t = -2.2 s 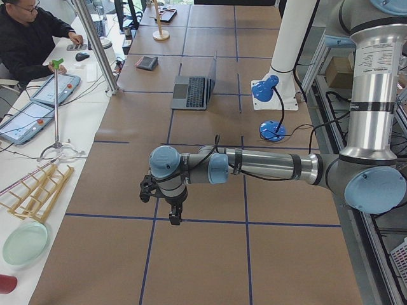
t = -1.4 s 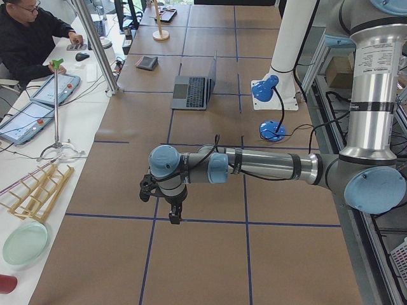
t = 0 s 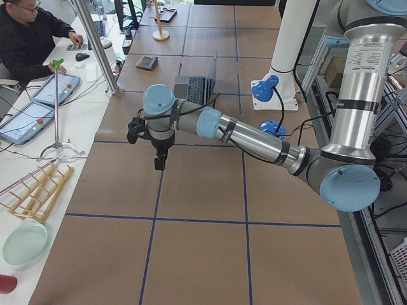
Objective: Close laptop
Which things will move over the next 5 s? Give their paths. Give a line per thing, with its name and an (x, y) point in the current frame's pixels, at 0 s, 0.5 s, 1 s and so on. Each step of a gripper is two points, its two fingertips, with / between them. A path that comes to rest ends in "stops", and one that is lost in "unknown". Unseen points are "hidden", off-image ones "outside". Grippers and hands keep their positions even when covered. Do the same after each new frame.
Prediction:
robot's left gripper: (162, 168)/(168, 148) (180, 113)/(181, 95) (203, 75)/(201, 61) (220, 61)/(220, 61) (228, 67)/(228, 67) (227, 74)/(227, 74) (225, 80)/(225, 80) (217, 78)/(217, 78) (206, 77)/(206, 77) (197, 77)/(197, 77) (190, 82)/(190, 82)
robot's right gripper: outside (201, 3)/outside (208, 23)/(209, 22) (221, 41)/(221, 41) (229, 56)/(229, 56) (228, 66)/(228, 66) (225, 68)/(225, 68) (217, 68)/(217, 68) (209, 65)/(209, 65) (201, 66)/(201, 66) (193, 68)/(193, 68)

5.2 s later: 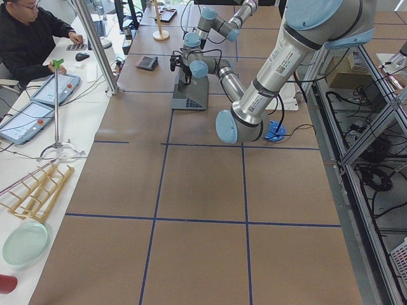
robot's left gripper: (188, 85)/(188, 84) (185, 91)/(185, 91) (182, 97)/(182, 97) (181, 101)/(181, 101) (178, 99)/(178, 99) (174, 100)/(174, 89) (174, 115)/(178, 102) (167, 170)/(176, 152) (177, 215)/(183, 191) (182, 225)/(187, 201) (181, 228)/(185, 204)
robot's right gripper: (191, 69)/(191, 69) (187, 74)/(187, 74) (184, 73)/(184, 73) (183, 70)/(183, 70) (182, 66)/(182, 66) (182, 53)/(184, 50) (190, 30)/(189, 23) (198, 6)/(195, 1) outside outside outside

